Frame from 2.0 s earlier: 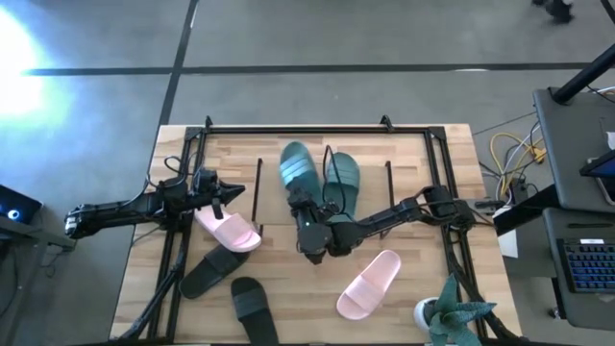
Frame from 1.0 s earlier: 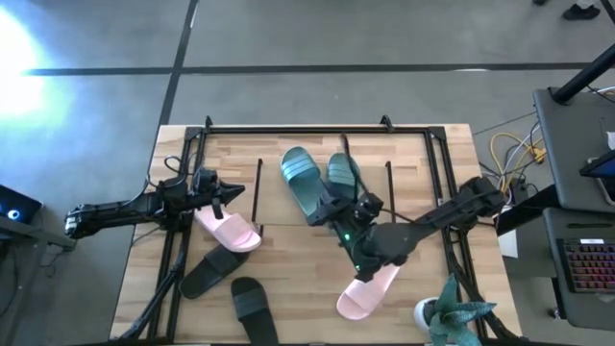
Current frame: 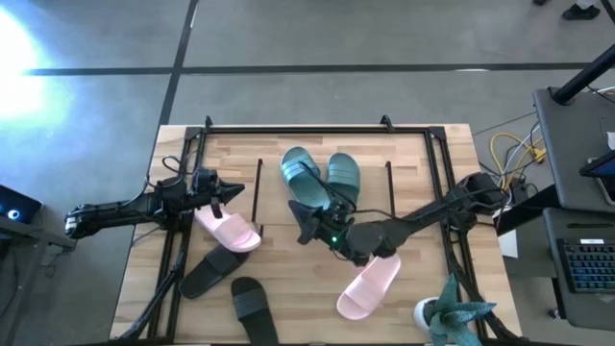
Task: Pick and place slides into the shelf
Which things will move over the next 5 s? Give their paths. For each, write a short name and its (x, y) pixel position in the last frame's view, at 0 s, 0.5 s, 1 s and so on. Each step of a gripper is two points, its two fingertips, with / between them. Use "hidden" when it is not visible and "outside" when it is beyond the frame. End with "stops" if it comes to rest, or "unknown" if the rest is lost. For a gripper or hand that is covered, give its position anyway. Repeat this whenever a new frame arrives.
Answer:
robot's left gripper: (244, 187)/(244, 187) (233, 170)/(233, 170) (217, 162)/(217, 162) (275, 184)/(275, 184) (281, 176)/(281, 177) (282, 180)/(282, 180) (285, 174)/(285, 174) (288, 174)/(288, 175) (286, 163)/(287, 164) (289, 146)/(290, 147) (303, 152)/(303, 152)
robot's right gripper: (289, 201)/(289, 201) (306, 190)/(306, 190) (336, 186)/(337, 186) (344, 198)/(344, 197) (332, 196)/(332, 196) (315, 210)/(315, 209) (329, 203)/(330, 202) (320, 211)/(320, 211) (348, 194)/(348, 193) (342, 203)/(343, 203) (344, 189)/(344, 189)

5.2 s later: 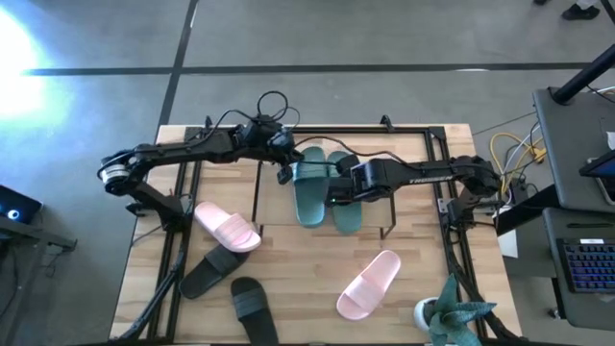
teal slide: (310, 186) (312, 188) (314, 190) (316, 193) (317, 194) (320, 194) (324, 194) (322, 192) stops
teal slide: (344, 191) (345, 189) (346, 187) (347, 188) (348, 188) (351, 188) (355, 189) (354, 193) stops
robot's left gripper: (302, 154)/(303, 155) (300, 156)/(300, 157) (299, 166)/(299, 167) (297, 173)/(297, 174) (282, 169)/(282, 170) (290, 180)/(290, 181) (296, 177)/(296, 177) (299, 171)/(299, 172) (304, 165)/(304, 165) (296, 166)/(296, 167) (294, 178)/(294, 179)
robot's right gripper: (347, 183)/(347, 183) (342, 186)/(342, 186) (341, 196)/(342, 196) (347, 183)/(347, 183) (363, 173)/(364, 173) (369, 162)/(370, 162) (377, 169)/(377, 169) (371, 179)/(371, 179) (375, 184)/(375, 184) (379, 183)/(379, 183) (381, 195)/(381, 195)

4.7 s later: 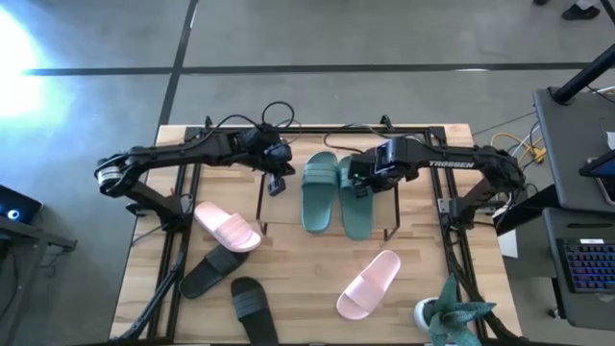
teal slide: (356, 197) (356, 197) (356, 197) (353, 194) (351, 192) (351, 192) (350, 191) (349, 186) stops
robot's left gripper: (294, 169)/(294, 170) (295, 186)/(295, 187) (306, 198)/(306, 199) (307, 202)/(307, 202) (308, 202)/(308, 203) (307, 202)/(307, 203) (308, 202)/(308, 203) (308, 202)/(308, 202) (304, 210)/(304, 210) (260, 224)/(260, 225) (243, 225)/(242, 226)
robot's right gripper: (379, 186)/(379, 186) (382, 200)/(382, 200) (362, 217)/(363, 217) (355, 215)/(355, 215) (351, 208)/(351, 208) (357, 242)/(357, 241) (354, 235)/(355, 235) (346, 233)/(347, 232) (358, 263)/(358, 263) (366, 308)/(369, 306) (367, 310)/(376, 302)

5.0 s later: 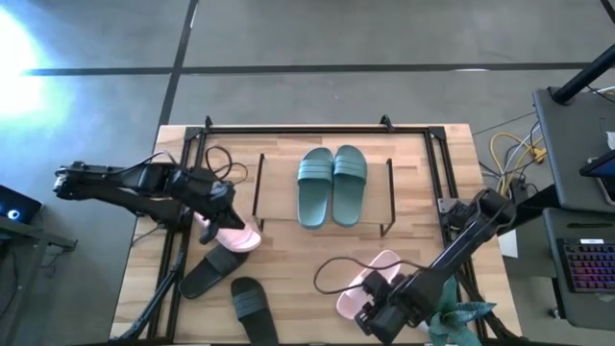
pink slide: (368, 285) (367, 285) (365, 288) (356, 294) (341, 273) (338, 272) (334, 271) (338, 268) (335, 271) (333, 274) (332, 279)
robot's left gripper: (243, 225)/(242, 226) (245, 237)/(245, 237) (250, 240)/(250, 241) (251, 240)/(250, 241) (252, 227)/(252, 227) (244, 228)/(244, 228) (253, 240)/(253, 241) (273, 266)/(273, 267) (283, 282)/(283, 283) (297, 290)/(297, 290) (306, 287)/(306, 287)
robot's right gripper: (367, 310)/(376, 302) (368, 292)/(376, 284) (358, 302)/(364, 295) (352, 306)/(353, 304) (336, 266)/(336, 266) (315, 274)/(315, 274) (319, 263)/(319, 263) (329, 268)/(329, 268) (328, 271)/(331, 270) (324, 273)/(336, 266) (359, 265)/(364, 263)

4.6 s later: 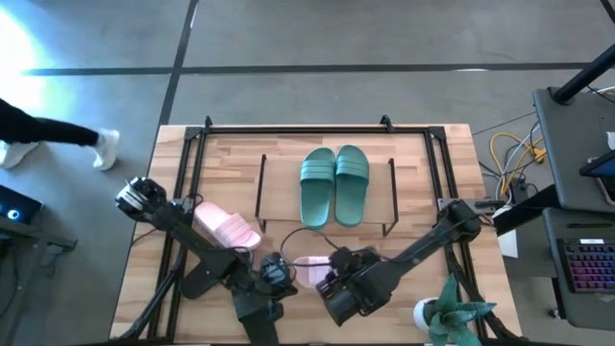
pink slide: (332, 275) (331, 280) (330, 286) stops
robot's left gripper: (299, 292)/(299, 292) (308, 282)/(308, 282) (314, 254)/(314, 255) (267, 254)/(267, 254) (220, 260)/(221, 265) (214, 243)/(218, 247) (206, 216)/(210, 218) (209, 218)/(212, 219) (245, 251)/(244, 250) (239, 216)/(241, 216) (233, 213)/(236, 215)
robot's right gripper: (332, 268)/(344, 261) (363, 270)/(367, 268) (370, 293)/(373, 292) (350, 298)/(353, 296) (311, 289)/(314, 281) (298, 269)/(302, 257) (302, 277)/(307, 264) (303, 278)/(307, 265) (303, 277)/(307, 264) (314, 276)/(319, 264) (314, 273)/(319, 260)

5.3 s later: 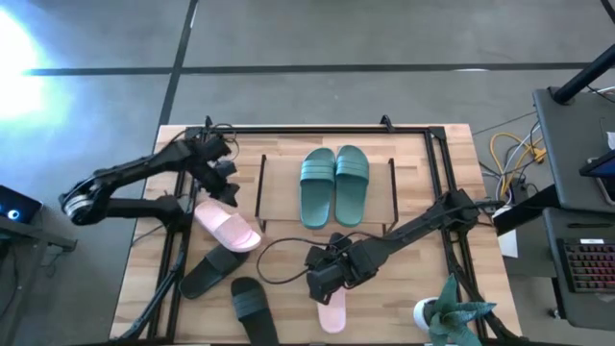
pink slide: (228, 228) (228, 228) (228, 228) (229, 224) (235, 215) (243, 204) (268, 215) (293, 227) (317, 241) (335, 265) (371, 302)
robot's left gripper: (235, 202)/(238, 203) (224, 214)/(226, 214) (229, 218)/(231, 218) (231, 224)/(232, 224) (217, 210)/(217, 210) (236, 206)/(236, 206) (278, 226)/(278, 226) (294, 229)/(294, 229) (303, 240)/(303, 241) (272, 257)/(270, 263) (272, 271)/(273, 277)
robot's right gripper: (316, 274)/(321, 262) (318, 277)/(324, 265) (316, 275)/(323, 264) (316, 275)/(323, 264) (314, 266)/(320, 257) (316, 225)/(323, 221) (306, 238)/(314, 233) (312, 236)/(322, 233) (318, 234)/(320, 233) (345, 255)/(346, 255) (386, 296)/(386, 296)

